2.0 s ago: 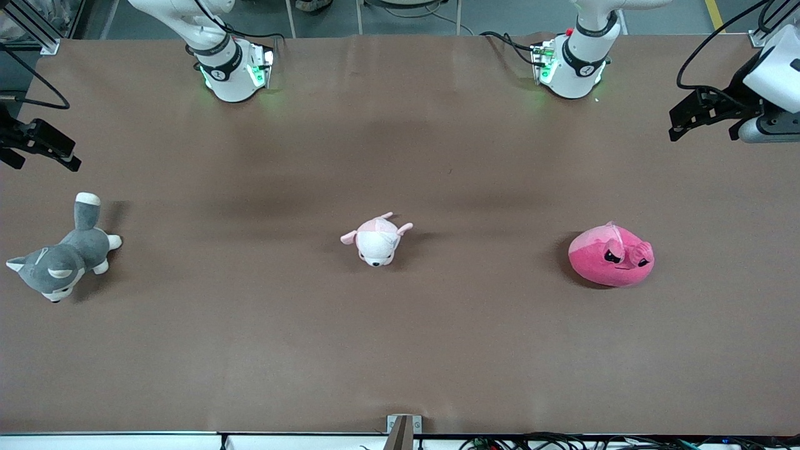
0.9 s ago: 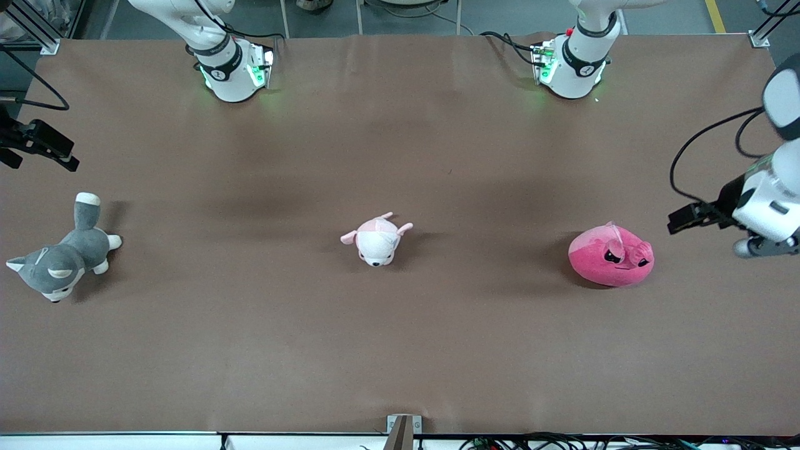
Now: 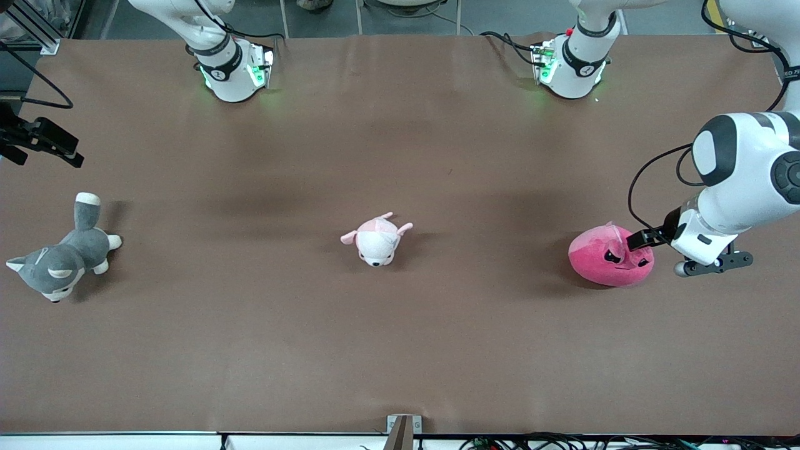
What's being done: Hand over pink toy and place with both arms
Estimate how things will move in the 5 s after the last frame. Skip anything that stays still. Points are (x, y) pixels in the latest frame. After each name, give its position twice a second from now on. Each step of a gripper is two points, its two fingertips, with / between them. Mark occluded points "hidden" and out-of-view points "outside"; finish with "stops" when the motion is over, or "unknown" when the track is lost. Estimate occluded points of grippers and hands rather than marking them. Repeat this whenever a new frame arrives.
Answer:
round bright pink plush toy: (610, 256) (610, 256) (611, 258) (604, 260) (560, 239) (499, 222) (430, 209) (364, 197) (340, 187) (315, 178) (310, 177)
robot's left gripper: (632, 248)/(666, 241) (632, 256)/(660, 250) (635, 256)/(647, 254) (632, 257)/(636, 257) (591, 234)/(595, 234) (519, 206)/(523, 206) (432, 175)/(437, 175) (362, 171)/(367, 170) (321, 153)/(325, 152) (312, 150)/(317, 149) (308, 152)/(313, 152)
robot's right gripper: (26, 160)/(79, 163) (28, 154)/(80, 157) (26, 154)/(78, 156) (26, 153)/(78, 156) (27, 150)/(79, 153) (75, 148)/(120, 145) (142, 150)/(178, 136) (203, 164)/(231, 152) (229, 171)/(258, 160) (243, 166)/(271, 155) (256, 159)/(285, 148)

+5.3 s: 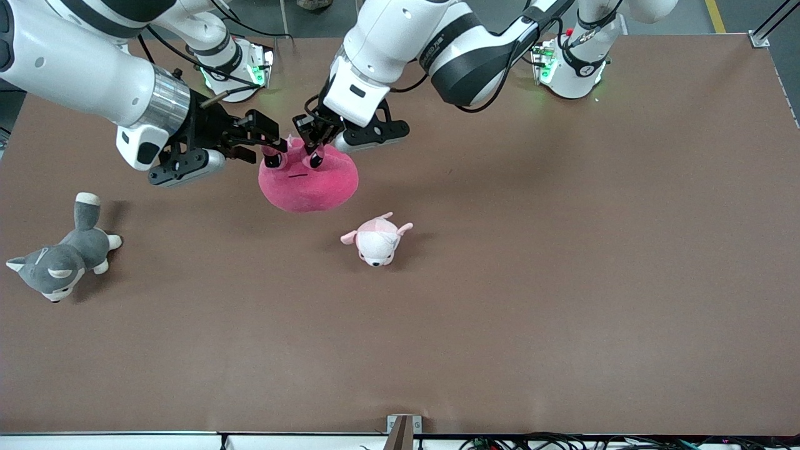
round bright pink plush toy: (309, 177) (309, 177) (309, 177) (309, 178) (298, 183) (258, 205) (223, 236) (229, 252) stops
robot's left gripper: (307, 150)/(311, 150) (306, 150)/(311, 149) (307, 150)/(311, 149) (307, 152)/(313, 151) (313, 167)/(345, 159) (423, 207)/(469, 195) (532, 252)/(578, 237) (604, 256)/(654, 244) (652, 226)/(708, 222) (659, 202)/(716, 203) (663, 160)/(718, 160)
robot's right gripper: (257, 157)/(286, 147) (256, 156)/(284, 146) (272, 148)/(285, 143) (277, 147)/(282, 145) (275, 148)/(280, 146) (234, 173)/(238, 171) (193, 215)/(196, 213) (200, 236)/(202, 234) (201, 243)/(202, 242) stops

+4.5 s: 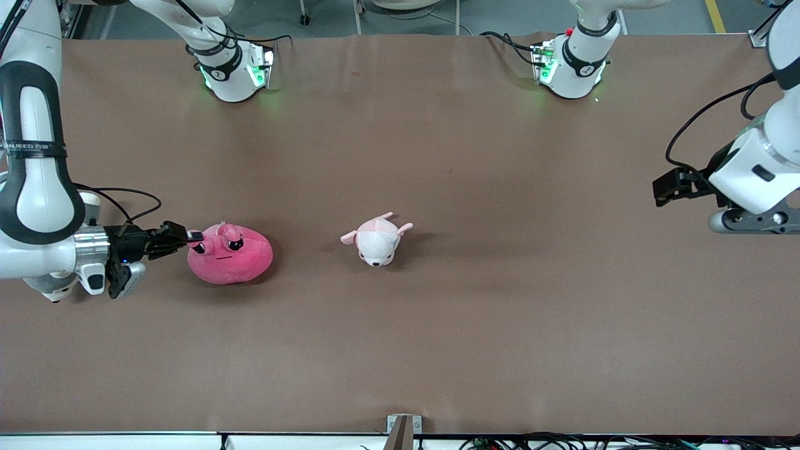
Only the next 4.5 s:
round bright pink plush toy: (230, 254) (227, 257) (223, 261) (218, 264) stops
robot's left gripper: (659, 202)/(716, 202) (663, 160)/(718, 160) (649, 145)/(703, 147) (648, 146)/(702, 148) (648, 147)/(702, 148) (652, 147)/(706, 148) (668, 149)/(722, 148) (666, 144)/(721, 144) (668, 137)/(723, 136) (672, 135)/(728, 134)
robot's right gripper: (200, 238)/(202, 236) (196, 241)/(197, 239) (191, 247)/(196, 239) (131, 252)/(151, 235) (74, 217)/(115, 212) (32, 211)/(83, 216) (12, 203)/(65, 208) (17, 188)/(70, 190) (27, 169)/(78, 171) (25, 168)/(77, 170)

